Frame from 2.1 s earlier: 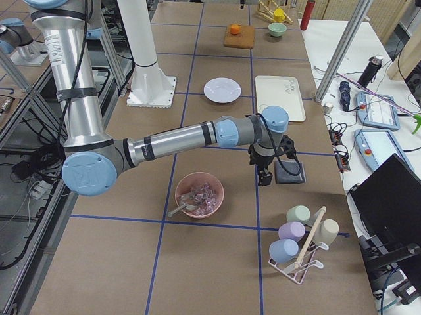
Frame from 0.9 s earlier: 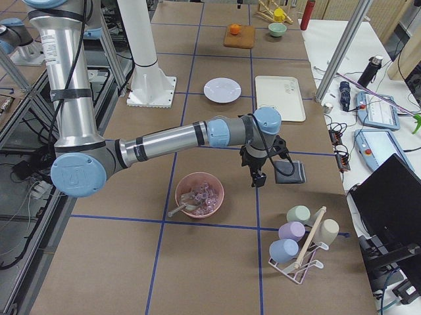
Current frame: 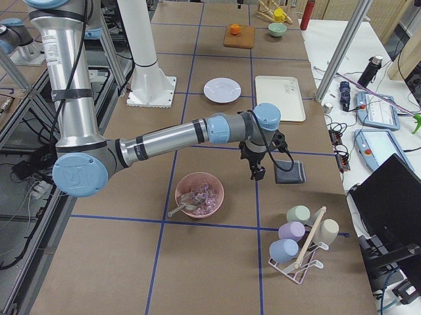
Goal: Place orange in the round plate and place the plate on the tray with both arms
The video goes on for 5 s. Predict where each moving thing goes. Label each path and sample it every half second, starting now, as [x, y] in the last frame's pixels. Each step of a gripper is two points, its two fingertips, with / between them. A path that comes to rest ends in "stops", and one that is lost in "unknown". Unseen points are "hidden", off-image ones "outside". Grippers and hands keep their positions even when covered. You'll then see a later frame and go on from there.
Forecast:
orange: [235, 30] [235, 30] [235, 30] [235, 30] [235, 30] [235, 30] [235, 30] [236, 32] [237, 44] [231, 71] [220, 87]
robot's left gripper: [244, 6]/[241, 10] [242, 14]/[241, 19] [242, 21]/[240, 27] [241, 24]/[239, 30] [240, 25]/[238, 31] [239, 26]/[238, 32] [239, 28]/[237, 33] [240, 30]/[239, 34] [239, 47]/[241, 50] [232, 71]/[235, 76] [222, 85]/[224, 91]
robot's right gripper: [243, 158]/[252, 177] [242, 157]/[251, 175] [239, 155]/[249, 173] [239, 156]/[248, 174] [240, 152]/[249, 171] [241, 149]/[249, 167] [241, 149]/[250, 167] [242, 147]/[251, 165] [243, 145]/[252, 163] [246, 143]/[254, 161] [246, 142]/[254, 160]

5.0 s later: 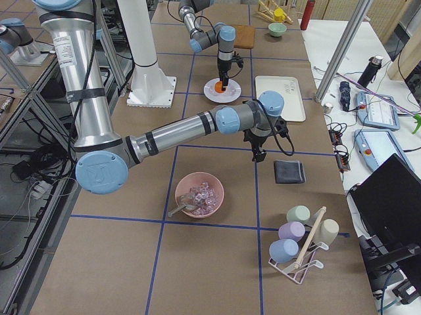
robot's left gripper: [222, 85]/[224, 91] [221, 87]/[223, 94] [223, 83]/[225, 90] [227, 68]/[230, 74] [237, 58]/[239, 63] [242, 50]/[245, 55] stops
robot's right gripper: [246, 142]/[254, 160] [245, 142]/[253, 160] [245, 140]/[252, 158] [241, 125]/[245, 142] [229, 100]/[227, 115] [222, 87]/[217, 101] [223, 90]/[217, 104] [223, 93]/[218, 103] stops

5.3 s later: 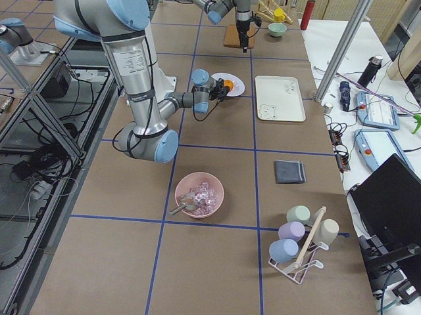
orange: [228, 85] [232, 81] [237, 77] [246, 77] [262, 83] [278, 89] [281, 90] stops
round white plate: [226, 85] [230, 81] [234, 76] [243, 76] [258, 82] [273, 87] [276, 89] [277, 91] stops
robot's left gripper: [243, 49]/[246, 54] [243, 49]/[246, 54] [243, 49]/[246, 54] [244, 48]/[246, 53] [244, 42]/[247, 46] [240, 35]/[243, 39] [240, 34]/[243, 38] [240, 34]/[243, 39] [240, 36]/[243, 40] [241, 33]/[242, 39] [245, 22]/[244, 28]
robot's right gripper: [222, 93]/[221, 95] [228, 84]/[227, 84] [230, 80]/[230, 81] [235, 77]/[235, 78] [251, 85]/[251, 85] [266, 89]/[266, 90] [271, 92]/[270, 93] [267, 89]/[263, 94] [246, 88]/[238, 101] [260, 103]/[254, 119] [273, 127]/[273, 144]

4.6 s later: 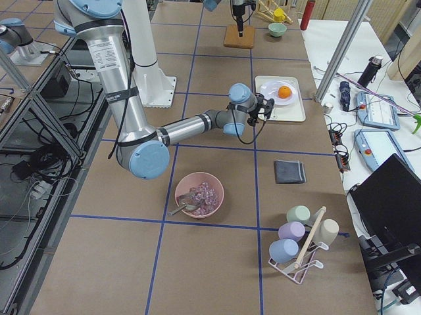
robot's left gripper: [241, 33]/[242, 38] [245, 19]/[245, 25] [247, 6]/[245, 12] outside/[245, 4] outside/[245, 3] outside/[246, 2] outside/[243, 1] outside/[242, 3] outside/[242, 3] outside/[243, 4] [246, 1]/[244, 6]
robot's right gripper: [263, 106]/[257, 122] [274, 131]/[275, 148] [272, 153]/[277, 172] [270, 163]/[277, 183] [271, 164]/[279, 183] [267, 162]/[276, 181] [265, 158]/[274, 176] [265, 154]/[274, 171] [262, 157]/[271, 175] stops

